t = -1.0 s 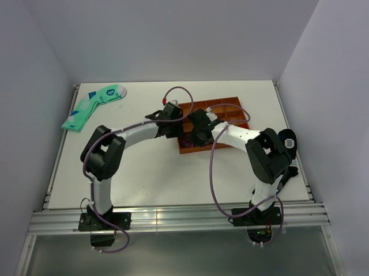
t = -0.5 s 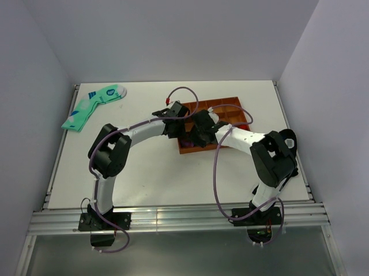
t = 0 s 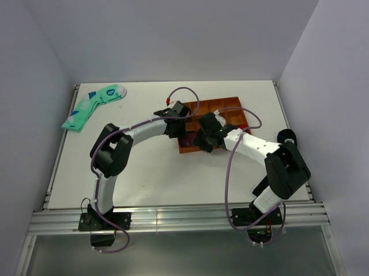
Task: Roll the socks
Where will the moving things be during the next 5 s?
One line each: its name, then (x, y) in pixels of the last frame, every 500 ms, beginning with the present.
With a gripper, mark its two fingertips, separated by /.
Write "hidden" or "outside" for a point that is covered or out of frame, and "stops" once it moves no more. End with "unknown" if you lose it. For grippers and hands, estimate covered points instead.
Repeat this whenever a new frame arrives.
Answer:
robot's left gripper: (177, 136)/(182, 136) (177, 134)/(182, 133) (177, 134)/(182, 133) (177, 134)/(182, 133) (177, 134)/(182, 133) (178, 132)/(182, 131) (177, 130)/(182, 129) (178, 131)/(182, 130) (176, 131)/(181, 130) (176, 126)/(183, 125) (161, 117)/(171, 114)
robot's right gripper: (193, 145)/(200, 148) (197, 144)/(197, 144) (187, 135)/(187, 135) (189, 136)/(189, 136) (191, 137)/(191, 137) (191, 137)/(191, 137) (191, 135)/(191, 135) (202, 135)/(203, 136) (202, 133)/(202, 134) (202, 126)/(202, 126) (206, 125)/(215, 130)

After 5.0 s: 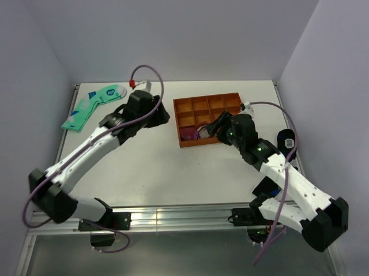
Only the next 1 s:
robot's left gripper: (158, 119)/(169, 116) (128, 152)/(142, 150) (125, 153)/(140, 151)
robot's right gripper: (207, 126)/(217, 132) (221, 141)/(236, 147) (225, 145)/(240, 149)

